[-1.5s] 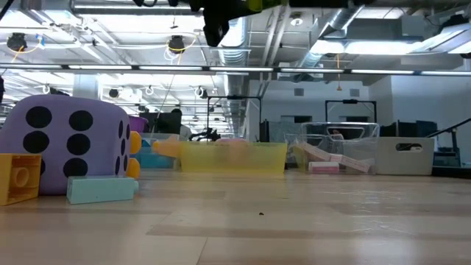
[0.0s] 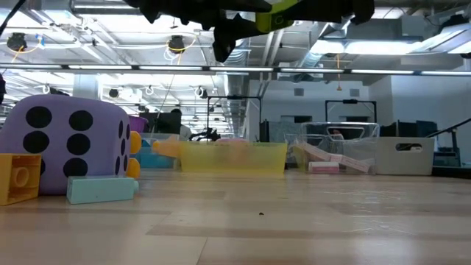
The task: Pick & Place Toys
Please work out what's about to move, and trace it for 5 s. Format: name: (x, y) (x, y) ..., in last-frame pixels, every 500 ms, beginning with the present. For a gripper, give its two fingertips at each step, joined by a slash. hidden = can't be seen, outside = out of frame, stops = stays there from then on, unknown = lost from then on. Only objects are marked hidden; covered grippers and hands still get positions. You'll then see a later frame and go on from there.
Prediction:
lime green toy block: (278, 15) (287, 31) (297, 46) (344, 79) (382, 105) hidden hidden hidden hidden hidden hidden
large purple foam die: (65, 145) (65, 145) (65, 145) (65, 145) (65, 145) (65, 145) (65, 145) (61, 144) (57, 143) stops
orange square toy block: (12, 179) (12, 179) (12, 179) (12, 179) (12, 179) (12, 179) (12, 179) (8, 180) (4, 181) stops
robot's left gripper: (269, 28)/(270, 12) (273, 26)/(274, 6) (254, 37)/(257, 14) (231, 50)/(234, 32) (210, 80)/(213, 64) (200, 107)/(202, 91) (216, 74)/(207, 50) (158, 119)/(146, 113) (124, 127)/(110, 115) (97, 146)/(74, 130) (111, 158)/(106, 146)
robot's right gripper: (283, 15)/(282, 11) (282, 17)/(282, 15) (290, 39)/(294, 39) (329, 75)/(336, 74) (371, 99)/(382, 97) (344, 92)/(365, 89) (285, 65)/(298, 64) (246, 121)/(262, 116) (224, 135)/(240, 133) (221, 134)/(236, 133) (225, 143)/(240, 143)

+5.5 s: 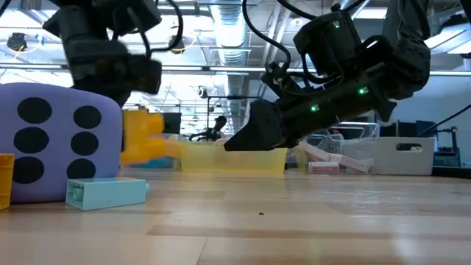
large purple foam die: (57, 143) (57, 143) (57, 143) (57, 143) (57, 143) (57, 143) (57, 143) (57, 143) (81, 145) (121, 149) (126, 150)
orange studded toy block: (137, 138) (156, 93) (155, 92) (145, 132) (142, 150) (142, 150) (142, 150) (142, 150) (142, 150) hidden hidden
robot's left gripper: (121, 158)/(121, 152) (163, 95)/(168, 91) (152, 99)/(159, 99) (146, 114)/(166, 112) (176, 79)/(168, 43) (105, 91)/(93, 45) (89, 96)/(86, 51) (82, 76)/(75, 6) (68, 113)/(43, 53) (124, 126)/(116, 124) (140, 77)/(131, 62)
robot's right gripper: (227, 148)/(241, 147) (226, 147)/(241, 147) (215, 115)/(229, 116) (212, 118)/(224, 120) (209, 108)/(216, 106) (211, 105)/(202, 115) (203, 102)/(199, 112) (196, 115)/(193, 125) (193, 113)/(193, 123) (190, 107)/(192, 117) (188, 97)/(191, 109)

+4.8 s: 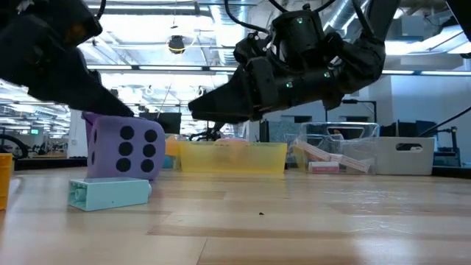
large purple foam die: (127, 150) (124, 150) (121, 149) (121, 149) (124, 149) (125, 149) (127, 149) (132, 149) (137, 149) (143, 149) (148, 150)
robot's left gripper: (133, 116)/(129, 113) (130, 74)/(121, 61) (104, 110)/(99, 105) (91, 123)/(89, 121) (87, 142)/(87, 140) (90, 137)/(90, 136) (100, 130)/(100, 130) (118, 128)/(118, 128) (107, 131)/(107, 131) (110, 127)/(110, 127) (117, 126)/(117, 125)
robot's right gripper: (190, 106)/(193, 116) (189, 101)/(192, 113) (190, 107)/(194, 119) (193, 117)/(196, 128) (193, 116)/(196, 128) (192, 113)/(195, 125) (194, 119)/(196, 130) (185, 111)/(190, 125) (184, 118)/(196, 130) (182, 113)/(195, 130) (171, 101)/(187, 121)

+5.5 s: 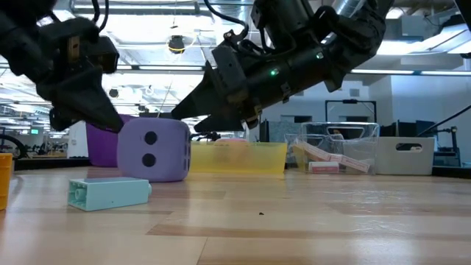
large purple foam die: (154, 150) (160, 150) (166, 149) (171, 149) (163, 150) (175, 150) stops
robot's left gripper: (123, 130)/(123, 129) (126, 144)/(126, 144) (137, 151)/(137, 151) (152, 143)/(152, 143) (150, 145)/(150, 145) (147, 147)/(147, 147) stops
robot's right gripper: (175, 115)/(196, 130) (176, 117)/(195, 129) (179, 123)/(197, 132) (179, 129)/(197, 136) (151, 184)/(175, 180) (167, 163)/(186, 161) (158, 150)/(180, 152) (158, 147)/(180, 150) (156, 143)/(178, 146) (154, 136)/(177, 141) (154, 134)/(176, 140)

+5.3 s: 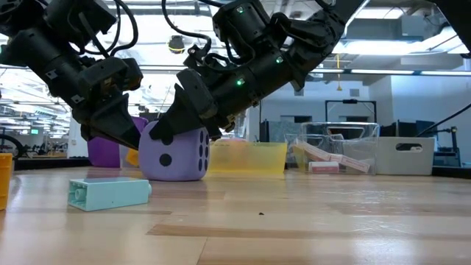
large purple foam die: (174, 150) (203, 147) (232, 145) (261, 142) (261, 152) stops
light teal toy block: (110, 194) (110, 194) (110, 194) (110, 194) (110, 194) (110, 194) (110, 194) (110, 194) (110, 194) (108, 194) (120, 189)
robot's left gripper: (145, 149)/(145, 148) (143, 111)/(143, 111) (131, 70)/(131, 70) (137, 49)/(136, 48) (138, 42)/(138, 41) (148, 26)/(147, 26) (164, 39)/(156, 21) (193, 61)/(187, 41) (181, 46)/(174, 25) (171, 47)/(164, 27) (171, 47)/(164, 27)
robot's right gripper: (155, 134)/(176, 140) (165, 95)/(188, 103) (227, 72)/(251, 71) (240, 90)/(263, 87) (230, 97)/(252, 97) (229, 37)/(244, 47) (233, 28)/(232, 57) (212, 88)/(196, 98) (141, 188)/(123, 166) (126, 206)/(115, 189) (114, 192)/(115, 189)

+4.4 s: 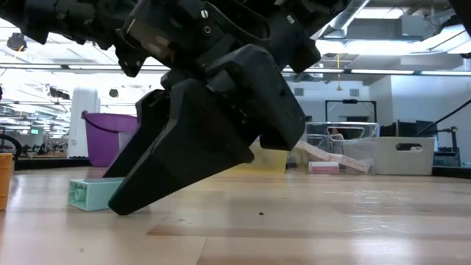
light teal toy block: (110, 194) (110, 194) (157, 172) hidden hidden hidden hidden hidden hidden hidden hidden
robot's left gripper: (171, 47)/(164, 27) (171, 47)/(164, 27) (175, 47)/(174, 34) (151, 25)/(149, 11) (148, 32)/(146, 18) (147, 39)/(145, 25) (146, 43)/(144, 30) (125, 56)/(112, 36) outside outside outside
robot's right gripper: (127, 206)/(113, 186) (118, 198)/(116, 193) (163, 170)/(172, 167) (260, 65)/(269, 65) (354, 68)/(366, 67) (367, 87)/(382, 84) (305, 71)/(313, 72) (238, 84)/(246, 84) (226, 119)/(235, 113) (219, 121)/(229, 113) (214, 126)/(223, 120)

